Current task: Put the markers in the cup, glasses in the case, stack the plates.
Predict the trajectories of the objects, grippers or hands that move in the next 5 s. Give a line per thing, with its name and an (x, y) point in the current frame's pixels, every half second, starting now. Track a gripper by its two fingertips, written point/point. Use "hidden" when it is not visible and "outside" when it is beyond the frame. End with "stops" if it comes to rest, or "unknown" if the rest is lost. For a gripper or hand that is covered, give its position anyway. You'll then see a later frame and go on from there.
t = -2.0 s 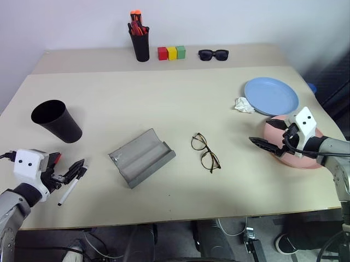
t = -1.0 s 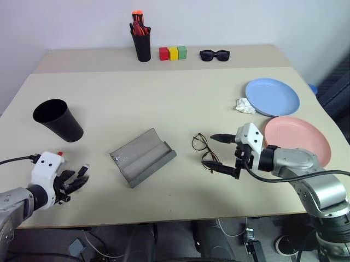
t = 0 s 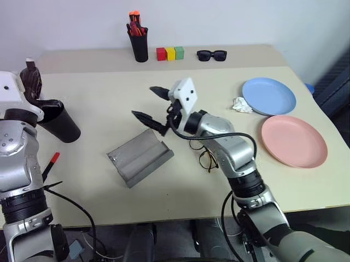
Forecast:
white marker with black cap: (33, 85) (36, 91) hidden (50, 128) (50, 128) (50, 128) hidden hidden hidden (50, 128) (50, 128)
red and black marker: (44, 177) (44, 177) (44, 177) (44, 177) (40, 179) hidden (31, 78) (54, 110) (63, 118) stops
gray glasses case: (142, 158) (142, 158) (142, 158) (142, 158) (142, 158) (142, 158) (142, 158) (142, 158) (142, 158) (143, 156) (149, 148)
left gripper: (28, 67)/(34, 67) (26, 75)/(40, 74) (20, 101)/(47, 100) (14, 157)/(45, 159) (57, 163)/(61, 164) outside (23, 59)/(30, 59) (16, 69)/(42, 69) (72, 108)/(93, 116) (149, 157)/(159, 176) (151, 155)/(156, 167)
right gripper: (149, 88)/(131, 111) (141, 94)/(123, 116) (146, 99)/(129, 123) (155, 105)/(143, 130) (151, 112)/(139, 140) (150, 115)/(139, 142) (148, 94)/(132, 119) (149, 90)/(131, 114) (171, 107)/(158, 132) (201, 129)/(195, 155) (211, 133)/(205, 157)

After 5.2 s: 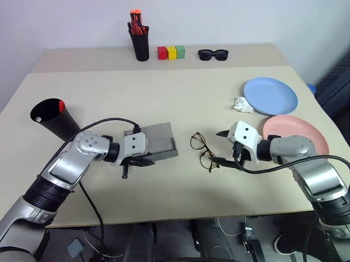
gray glasses case: (151, 144) (150, 144) (150, 144) (150, 144) (150, 144) (150, 144) (150, 144) (150, 145) (150, 153) (151, 161) (151, 163)
tortoiseshell eyeglasses: (205, 152) (205, 152) (204, 150) (177, 140) (141, 137) (146, 150) (148, 150) (148, 152) (150, 160) (151, 168) (151, 169)
left gripper: (152, 154)/(155, 163) (147, 144)/(150, 158) (131, 148)/(137, 160) (113, 152)/(122, 163) (96, 158)/(107, 166) (107, 141)/(116, 147) (131, 116)/(135, 118) (145, 120)/(148, 123) (148, 133)/(152, 136) (152, 146)/(156, 149) (140, 139)/(144, 142)
right gripper: (215, 134)/(208, 158) (213, 140)/(202, 157) (208, 142)/(200, 151) (178, 137)/(176, 139) (141, 133)/(140, 139) (152, 136)/(152, 152) (178, 133)/(174, 155) (201, 140)/(193, 161) (202, 137)/(194, 157) (202, 133)/(194, 153) (199, 138)/(192, 159)

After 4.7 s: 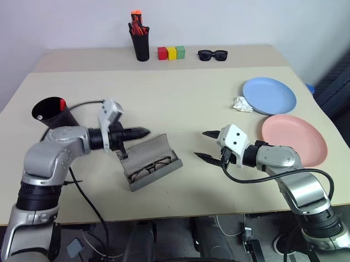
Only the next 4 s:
gray glasses case: (151, 162) (151, 164) (153, 168) (154, 171) stops
blue plate: (271, 97) (271, 97) (271, 97) (271, 97) (270, 89) (270, 72) (288, 120) (296, 140) (297, 142)
left gripper: (147, 130)/(151, 132) (135, 146)/(139, 148) (135, 144)/(139, 146) (137, 137)/(141, 140) (143, 138)/(147, 139) (148, 139)/(152, 141) (157, 139)/(161, 140) (154, 137)/(158, 139) (148, 138)/(152, 140)
right gripper: (202, 133)/(194, 152) (197, 142)/(190, 164) (214, 125)/(204, 144) (236, 101)/(221, 116) (251, 99)/(242, 107) (258, 92)/(256, 96) (285, 134)/(282, 140) (257, 106)/(243, 117) (244, 101)/(237, 106)

